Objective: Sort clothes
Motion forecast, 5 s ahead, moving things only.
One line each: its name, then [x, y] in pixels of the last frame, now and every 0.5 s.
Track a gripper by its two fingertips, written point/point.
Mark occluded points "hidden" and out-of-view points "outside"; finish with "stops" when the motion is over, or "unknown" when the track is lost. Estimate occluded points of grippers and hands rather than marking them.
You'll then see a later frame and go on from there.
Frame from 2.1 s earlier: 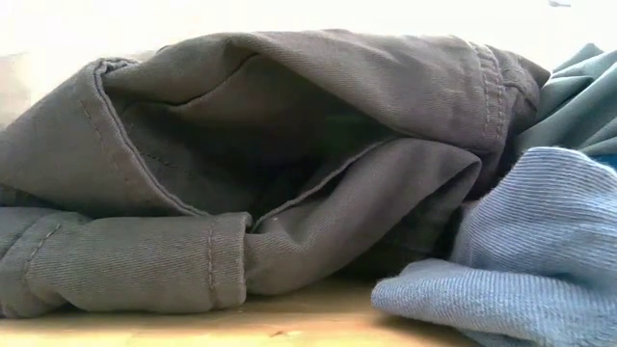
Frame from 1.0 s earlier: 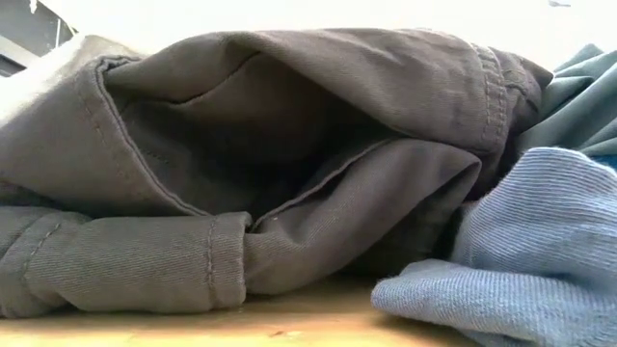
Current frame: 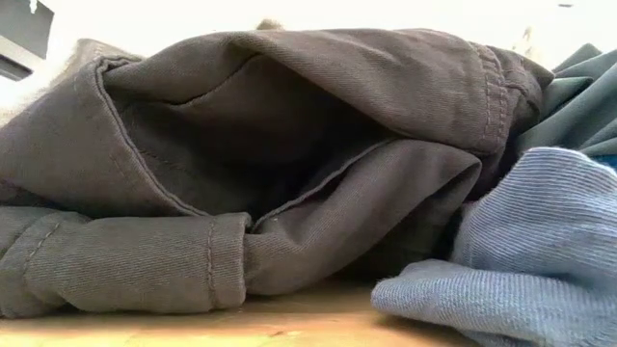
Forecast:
green trousers: [573, 125] [573, 126] [574, 130] [575, 133] [575, 135] [575, 136] [575, 136] [575, 136] [575, 136] [575, 137] [576, 143]
cream button-up shirt: [260, 63] [299, 58] [313, 58] [313, 60] [313, 61] stops

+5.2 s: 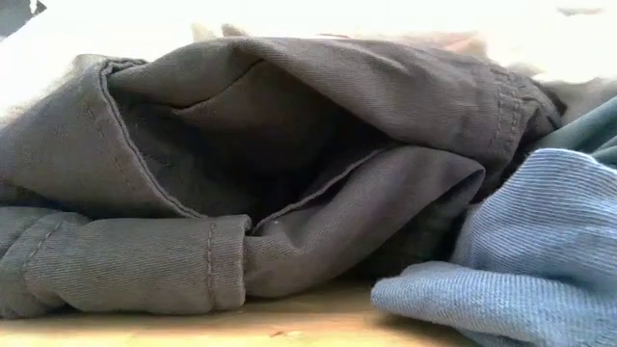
cream button-up shirt: [313, 66] [309, 66] [284, 63] [212, 63] [155, 70] [136, 71] [130, 70] stops

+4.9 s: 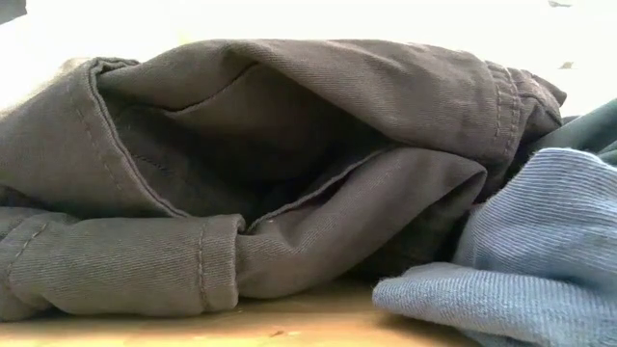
dark gray trousers: [255, 177] [255, 177] [255, 177] [255, 177] [255, 175] [275, 164] stops
blue ribbed socks with tag: [528, 260] [528, 260] [528, 260] [528, 260] [528, 260] [548, 268] stops

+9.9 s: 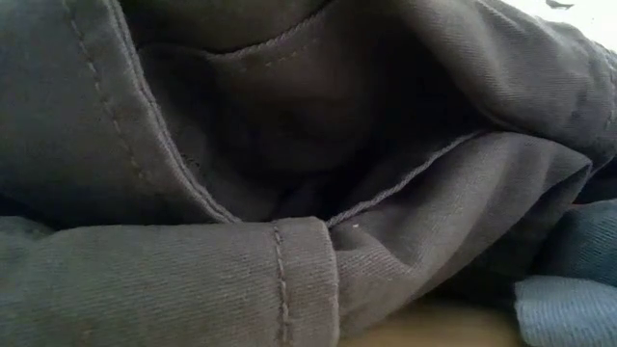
dark gray trousers: [275, 164] [275, 164] [164, 169] [124, 169] [131, 166] stops
green trousers: hidden hidden [434, 183] [434, 183] [434, 183] [435, 184] [435, 185] [441, 162] [449, 123] [463, 116] [478, 116]
blue ribbed socks with tag: [550, 268] [550, 268] [544, 267] [542, 267] [542, 267] [542, 267] [542, 267] [540, 267] stops
left gripper: outside outside [101, 149]/[111, 147] [161, 104]/[167, 92] [259, 28]/[261, 2] [288, 91]/[293, 73] [316, 154]/[324, 145] [324, 124]/[332, 119] [317, 33]/[325, 28] outside outside

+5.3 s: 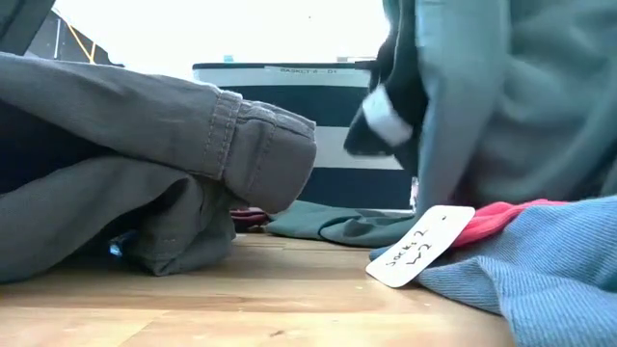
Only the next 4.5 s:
green trousers: [487, 116] [476, 121] [457, 128] [443, 127] [427, 150] [423, 150] [422, 153] stops
left gripper: outside outside outside outside [325, 98]/[333, 93] [378, 61]/[385, 56] [370, 31]/[378, 25] outside outside outside

